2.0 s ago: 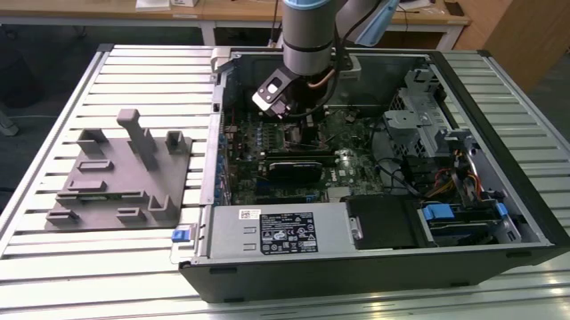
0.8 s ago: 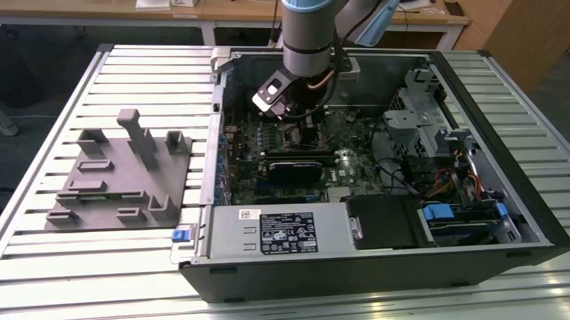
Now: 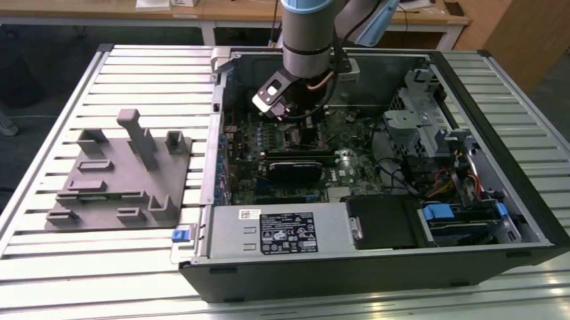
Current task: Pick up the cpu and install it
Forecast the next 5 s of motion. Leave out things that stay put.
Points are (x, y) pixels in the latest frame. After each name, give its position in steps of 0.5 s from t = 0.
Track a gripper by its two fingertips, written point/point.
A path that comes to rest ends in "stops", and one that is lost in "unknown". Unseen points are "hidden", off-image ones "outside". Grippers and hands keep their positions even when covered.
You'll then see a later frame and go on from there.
gripper: (304, 149)/(301, 134) (304, 149)/(301, 134) (304, 149)/(301, 133) (304, 150)/(301, 132) (304, 150)/(301, 132) (304, 149)/(301, 131) (304, 147)/(301, 129) (304, 142)/(302, 131) (303, 136)/(303, 132) (303, 133)/(303, 133) (303, 131)/(303, 131)

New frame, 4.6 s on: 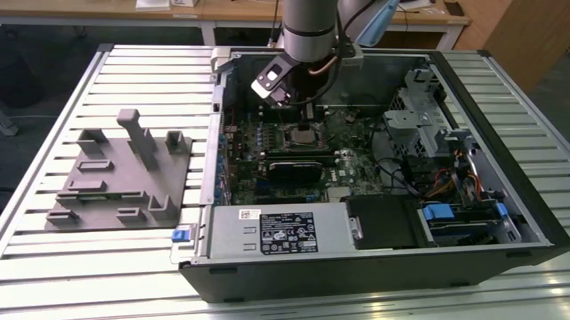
gripper: (303, 133)/(303, 132) (303, 131)/(303, 131) (303, 129)/(303, 129) (303, 128)/(303, 127) (303, 126)/(303, 126) (303, 126)/(303, 125) (303, 125)/(303, 124) (303, 124)/(303, 123) (304, 121)/(304, 121) stops

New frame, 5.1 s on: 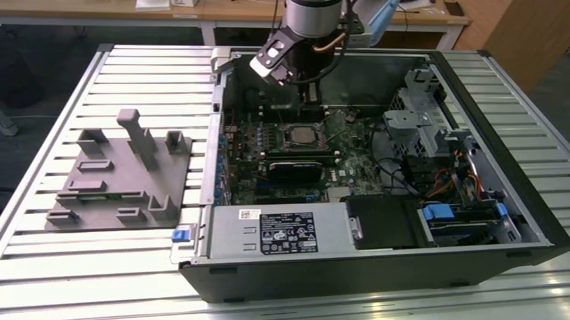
gripper: (304, 119)/(304, 119) (305, 121)/(305, 121) (308, 121)/(308, 121) (312, 121)/(312, 120) (314, 120)/(314, 120) (314, 118)/(314, 118) (315, 116)/(315, 115) (315, 111)/(315, 111) (316, 111)/(316, 110) (316, 111)/(316, 111) (323, 112)/(323, 112)

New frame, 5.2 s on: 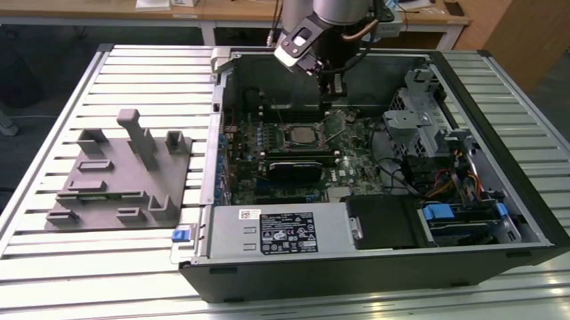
gripper: (324, 112)/(323, 112) (326, 115)/(326, 115) (331, 117)/(331, 116) (332, 118)/(332, 118) (332, 118)/(332, 118) (333, 119)/(333, 119) (334, 120)/(334, 119) (336, 120)/(336, 120) (337, 121)/(337, 121) (340, 121)/(339, 121) (342, 120)/(342, 120)

